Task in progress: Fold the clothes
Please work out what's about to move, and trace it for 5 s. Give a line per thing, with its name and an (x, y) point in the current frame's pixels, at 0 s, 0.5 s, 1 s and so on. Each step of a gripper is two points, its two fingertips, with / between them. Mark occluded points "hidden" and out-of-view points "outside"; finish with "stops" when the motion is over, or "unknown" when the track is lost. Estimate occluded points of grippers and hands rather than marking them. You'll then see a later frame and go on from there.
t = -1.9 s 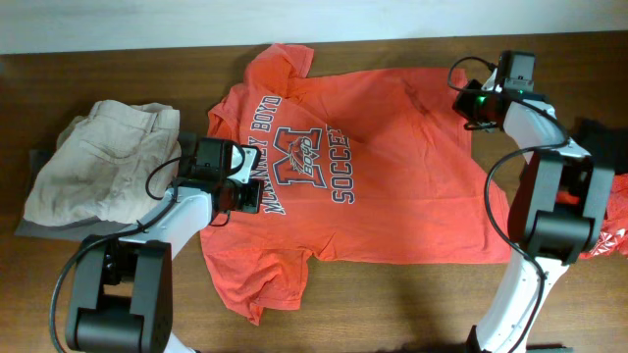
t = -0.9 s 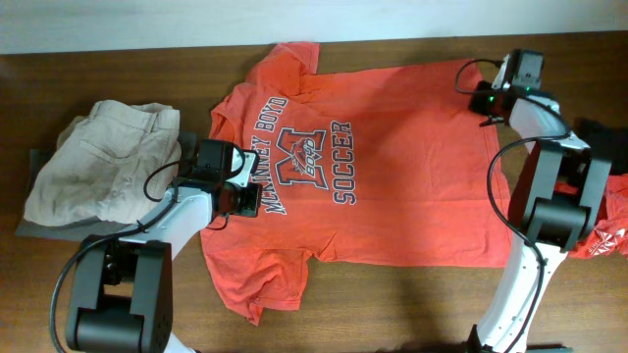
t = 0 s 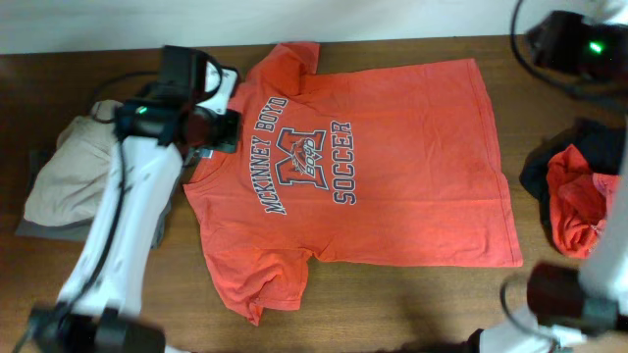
robot's left gripper: (222, 128)/(233, 131) (156, 175)/(174, 173) (162, 203)/(179, 200) (214, 240)/(238, 241) (238, 304)/(261, 300) (244, 327)/(269, 314) (249, 320)/(256, 315) (251, 315)/(251, 315) (235, 323)/(266, 306) (239, 321)/(260, 307) (253, 310)/(253, 310)
robot's right gripper: (531, 41)/(559, 47) (550, 117)/(590, 130) (511, 165)/(545, 181) (466, 195)/(499, 216) (447, 229)/(476, 253) stops

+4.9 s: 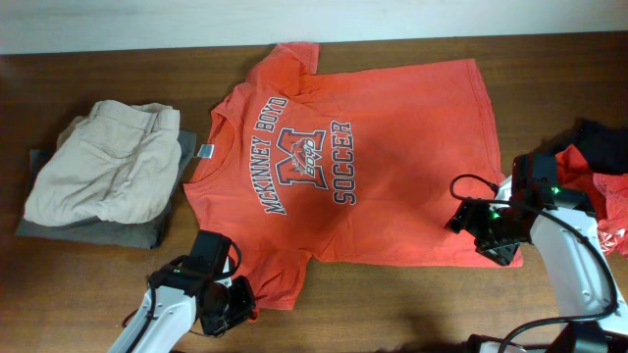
red printed soccer T-shirt: (346, 175) (348, 171) (349, 169) (350, 168) (350, 167) (350, 166) (351, 160) (351, 154) stops
robot's left gripper: (249, 313)/(249, 313) (253, 254)/(253, 254) (247, 231)/(247, 231) (247, 222)/(247, 222) (242, 217)/(242, 217) (242, 219)/(242, 219) (230, 202)/(230, 202) (224, 164)/(224, 164) (232, 151)/(232, 151) (198, 141)/(230, 139) (216, 148)/(232, 148)
robot's right gripper: (447, 227)/(476, 249) (451, 229)/(481, 250) (453, 229)/(484, 250) (492, 238)/(519, 270) (492, 248)/(513, 277) (500, 263)/(502, 267) (517, 254)/(517, 254) (516, 227)/(516, 228) (491, 178)/(491, 178) (492, 176)/(505, 192) (480, 192)/(495, 208)

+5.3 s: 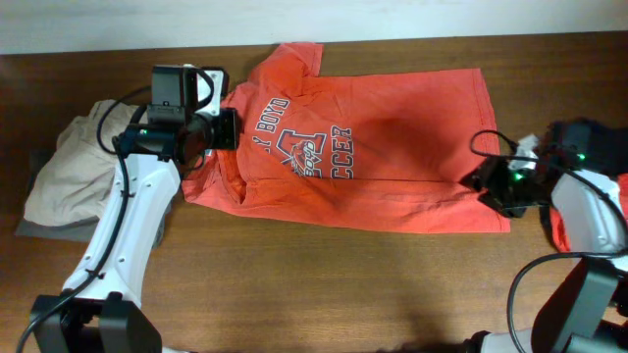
robot's left gripper: (223, 121)/(243, 122) (228, 80)/(256, 85) (234, 168)/(254, 168) (227, 170)/(262, 175) (243, 184)/(274, 189) (246, 183)/(271, 187) (264, 189)/(264, 189) (265, 204)/(268, 205) (268, 211)/(279, 213) (262, 185)/(282, 188) (223, 155)/(240, 156)
robot's right gripper: (458, 180)/(476, 195) (456, 117)/(480, 130) (453, 134)/(478, 148) (454, 143)/(481, 157) stops

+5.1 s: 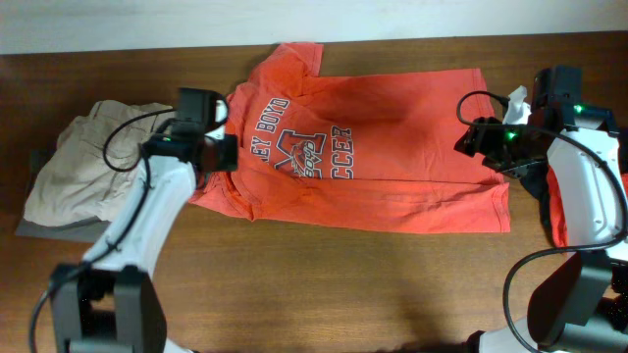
robot's left gripper: (214, 151)/(227, 151) (228, 158)/(228, 158) (208, 174)/(208, 174) (201, 93)/(238, 96) (235, 81)/(265, 88) (237, 87)/(266, 94) (239, 92)/(263, 97) (193, 85)/(229, 93) (165, 164)/(209, 169) (197, 187)/(239, 189) (220, 199)/(253, 201)
robot's right gripper: (456, 147)/(482, 161) (456, 148)/(482, 162) (456, 148)/(482, 162) (451, 132)/(479, 145) (453, 85)/(479, 96) (475, 71)/(497, 86) (475, 87)/(496, 100) (502, 65)/(531, 77) (498, 132)/(541, 144) (460, 179)/(503, 198) (450, 209)/(474, 223)

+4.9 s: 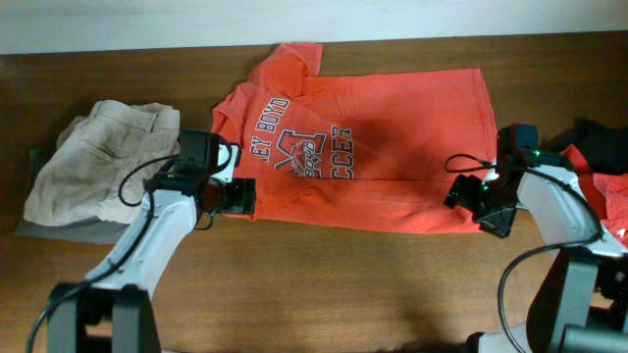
red printed soccer T-shirt: (351, 149) (351, 149) (363, 163) (364, 164) (364, 164) (364, 164) (364, 164) (358, 169) (352, 175) stops
robot's left gripper: (217, 194)/(253, 196) (230, 198)/(248, 199) (231, 231)/(239, 230) (224, 209)/(237, 209) (235, 197)/(238, 197) (230, 235)/(230, 235) (224, 195)/(228, 195) (234, 184)/(238, 184) (228, 223)/(228, 223) (213, 239)/(226, 235) (200, 123)/(228, 125)
robot's right gripper: (446, 207)/(480, 227) (456, 218)/(456, 218) (467, 246)/(467, 246) (483, 245)/(484, 245) (476, 239)/(477, 239) (476, 237)/(476, 237) (471, 232)/(471, 233) (467, 231)/(467, 231) (467, 230)/(467, 230) (467, 229)/(467, 230) (461, 158)/(491, 172)

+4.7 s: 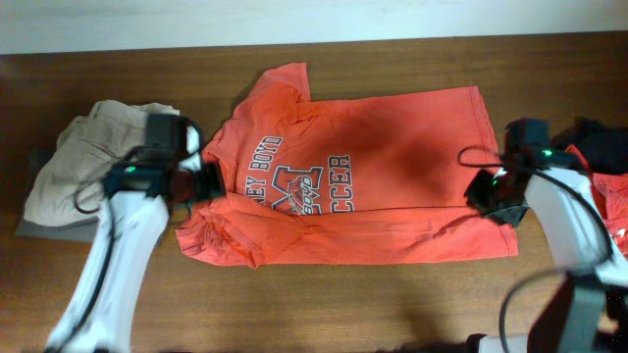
robot's left gripper: (197, 193)/(223, 187) (215, 108)/(242, 114) (244, 84)/(263, 92) (252, 53)/(275, 65) (258, 66)/(279, 80) (276, 90)/(276, 90) (249, 74)/(249, 74) (212, 68)/(246, 78) (235, 74)/(268, 85) (215, 52)/(249, 57) (252, 64)/(284, 74)
robot's right gripper: (470, 208)/(480, 214) (454, 143)/(483, 155) (428, 144)/(455, 149) (381, 157)/(406, 160) (383, 162)/(408, 165) (388, 169)/(412, 172) (390, 168)/(411, 171) (390, 168)/(411, 172) (391, 168)/(412, 171) (401, 168)/(423, 173) (399, 164)/(422, 167)

